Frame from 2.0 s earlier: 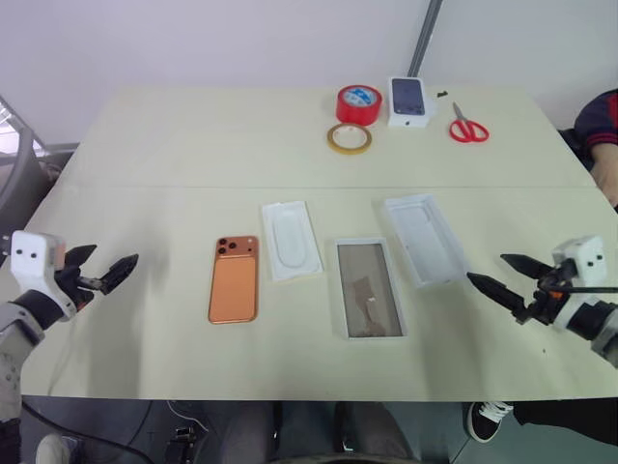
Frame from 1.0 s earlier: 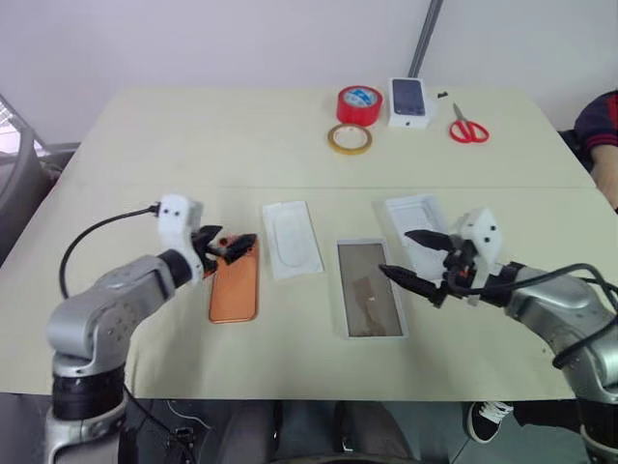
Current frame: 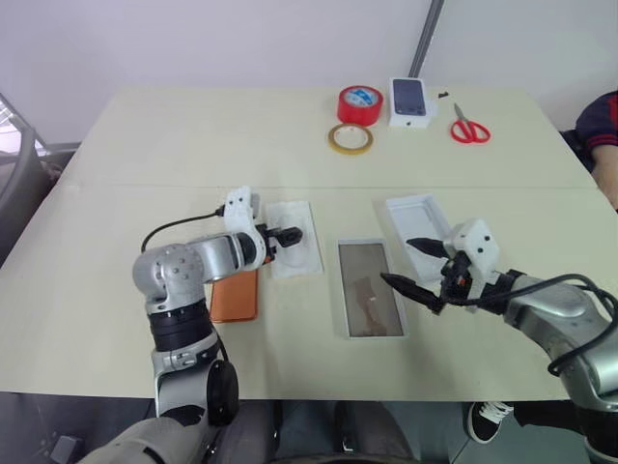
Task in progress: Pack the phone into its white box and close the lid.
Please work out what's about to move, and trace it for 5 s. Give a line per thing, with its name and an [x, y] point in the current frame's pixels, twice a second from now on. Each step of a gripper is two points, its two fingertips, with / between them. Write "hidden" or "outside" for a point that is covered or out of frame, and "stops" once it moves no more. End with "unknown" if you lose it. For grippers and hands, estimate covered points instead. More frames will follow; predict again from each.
white insert tray: [294, 240] [284, 227] [271, 213] [272, 204] [309, 233] [320, 247] [320, 247] [320, 246] stops
white box base with brown interior: [370, 289] [356, 278] [339, 265] [322, 255] [326, 246] [326, 246] [326, 246] [326, 245] [325, 244] stops
white box lid with orange phone picture: [427, 240] [432, 239] [438, 238] [441, 237] [438, 237] stops
left gripper: [302, 232]/[278, 240] [275, 226]/[270, 231] [258, 214]/[254, 220] [256, 206]/[256, 213] [295, 228]/[292, 239] [306, 234]/[284, 238] [268, 258]/[242, 242] [256, 283]/[233, 256] [262, 284]/[238, 259] [200, 275]/[166, 272] [240, 277]/[211, 281]
right gripper: [380, 275]/[406, 241] [361, 298]/[377, 268] [340, 303]/[350, 287] [321, 304]/[323, 286] [356, 280]/[364, 245] [354, 269]/[361, 243] [332, 252]/[336, 242] [323, 245]/[325, 241] [321, 243]/[323, 239] [281, 275]/[281, 271] [257, 281]/[257, 277]

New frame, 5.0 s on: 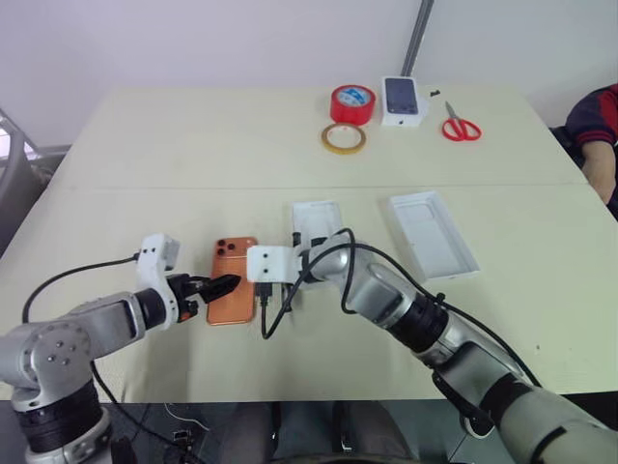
orange phone: [233, 280] [240, 278] [237, 275] [237, 265] [237, 256] [301, 218] [312, 229] [322, 240] [326, 242] [329, 243] [365, 273]
white insert tray: [321, 242] [324, 242] [321, 242] [322, 242] [324, 242] [324, 242] [324, 242] [324, 242] [326, 242] [329, 243] [365, 273]
white box base with brown interior: [321, 244] [324, 244] [321, 244] [323, 244] [325, 244] [325, 244] [325, 244] [325, 244] [327, 244] [330, 244] [365, 275]
left gripper: [240, 277]/[211, 281] [247, 276]/[218, 281] [261, 280]/[235, 285] [248, 266]/[231, 272] [234, 252]/[228, 258] [295, 213]/[292, 219] [307, 217]/[297, 224] [318, 222]/[302, 229] [281, 239]/[275, 243] [298, 241]/[296, 245] [337, 267]/[335, 270]
right gripper: [257, 281]/[257, 277] [261, 280]/[261, 276] [258, 279]/[258, 276] [273, 261]/[273, 258] [288, 243]/[288, 240] [365, 223]/[366, 220] [375, 231]/[376, 228] [385, 238]/[386, 235] [377, 238]/[379, 235] [358, 246]/[360, 243] [391, 279]/[393, 275]

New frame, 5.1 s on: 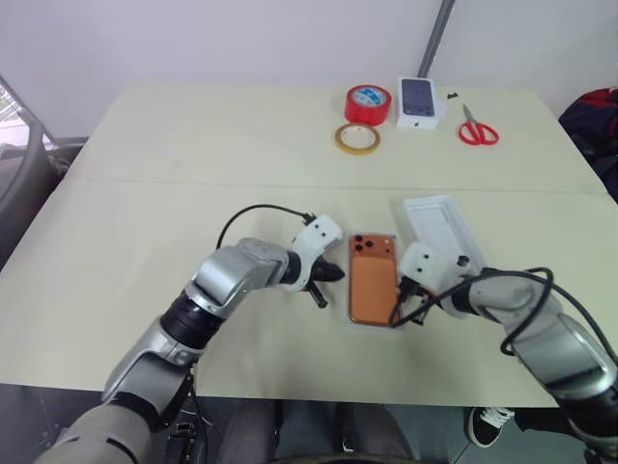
orange phone: [374, 280] [387, 293] [384, 291] [384, 291] [384, 291] [384, 291] [384, 291] [384, 291] [384, 291] [384, 291] hidden
white insert tray: [374, 280] [387, 293] [384, 291] [384, 291] [384, 291] [384, 291] [384, 291] [384, 291] [384, 291] [384, 291] hidden
white box base with brown interior: [374, 282] [388, 295] stops
white box lid with orange phone picture: [445, 241] [445, 241] [439, 237] [440, 236] [432, 226] [382, 209] [324, 266] [339, 270] [350, 277] [367, 282] [383, 287]
left gripper: [345, 274]/[343, 276] [356, 288]/[354, 291] [344, 274]/[342, 276] [323, 260]/[321, 263] [319, 272]/[317, 275] [303, 249]/[301, 252] [298, 239]/[296, 242] [318, 255]/[316, 258] [321, 263]/[319, 266] [336, 276]/[334, 279] [351, 283]/[349, 286]
right gripper: [400, 287]/[402, 283] [413, 297]/[415, 293] [423, 285]/[433, 268] [412, 252]/[431, 241] [403, 237]/[412, 234] [366, 213]/[372, 217] [310, 258]/[317, 266] [349, 257]/[353, 259] [382, 260]/[384, 258] [400, 265]/[402, 262] [412, 274]/[414, 271]

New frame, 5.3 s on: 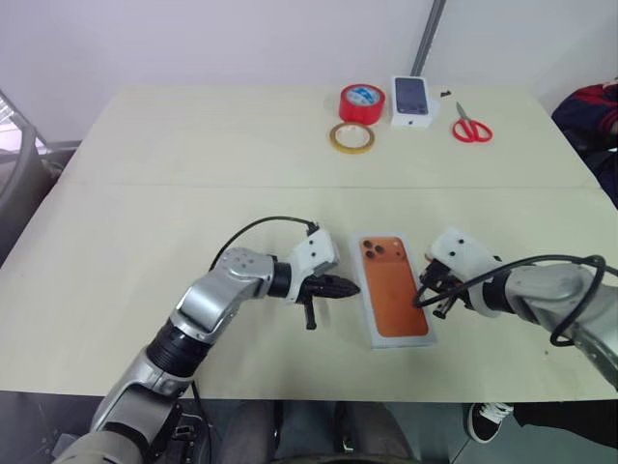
left gripper: [360, 288]/[358, 291] [363, 294]/[361, 297] [366, 299]/[364, 302] [363, 296]/[361, 298] [358, 294]/[356, 297] [358, 281]/[356, 284] [364, 247]/[362, 250] [346, 252]/[344, 255] [327, 275]/[325, 277] [355, 314]/[353, 317] [358, 309]/[356, 312]
right gripper: [419, 279]/[421, 276] [422, 284]/[424, 281] [426, 287]/[428, 283] [425, 290]/[427, 286] [421, 295]/[423, 291] [418, 295]/[420, 292] [419, 292]/[420, 289] [420, 296]/[421, 293] [424, 306]/[425, 304] [422, 323]/[423, 320] [426, 320]/[427, 317]

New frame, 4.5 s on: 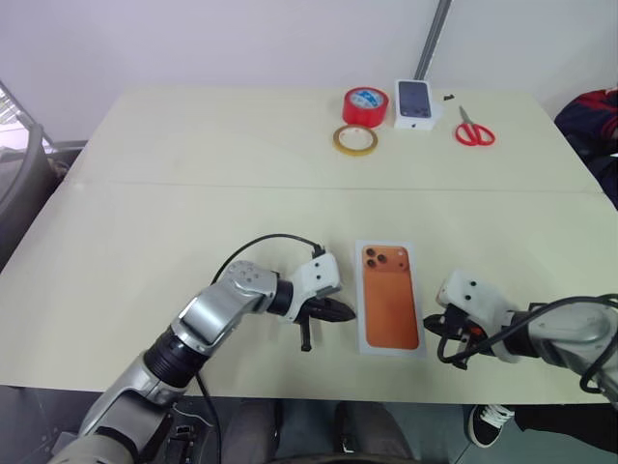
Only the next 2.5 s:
left gripper: [355, 314]/[353, 317] [358, 309]/[356, 312] [359, 307]/[357, 310] [359, 261]/[357, 264] [366, 256]/[364, 258] [261, 219]/[259, 222]
right gripper: [422, 323]/[423, 320] [426, 320]/[427, 317] [428, 319]/[429, 316] [436, 310]/[438, 308] [410, 322]/[412, 319] [421, 257]/[423, 254]

